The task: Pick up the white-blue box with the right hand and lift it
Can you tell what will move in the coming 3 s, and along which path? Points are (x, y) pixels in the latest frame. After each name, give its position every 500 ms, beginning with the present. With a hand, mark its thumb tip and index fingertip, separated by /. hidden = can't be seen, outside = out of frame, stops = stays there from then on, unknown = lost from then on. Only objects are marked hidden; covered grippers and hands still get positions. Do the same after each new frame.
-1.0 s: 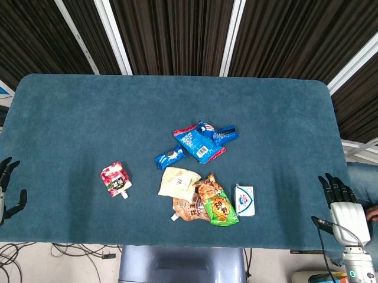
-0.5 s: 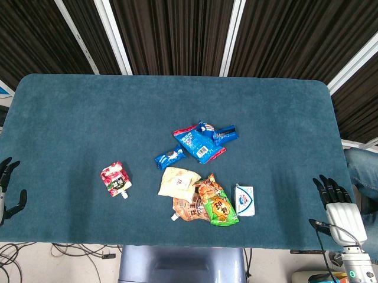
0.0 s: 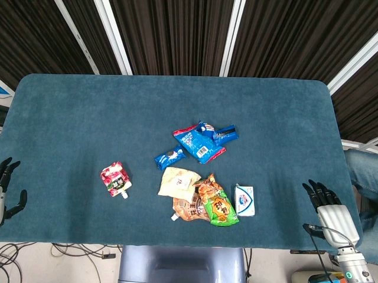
white-blue soap box: (245, 201) (245, 201) (245, 201) (245, 201) (244, 201) (244, 199) (243, 181)
right robot hand: (304, 225)/(303, 184) (289, 235)/(286, 192) (267, 226)/(264, 185) (251, 222)/(245, 183) (248, 220)/(240, 184) (245, 216)/(240, 183) (244, 199)/(240, 163)

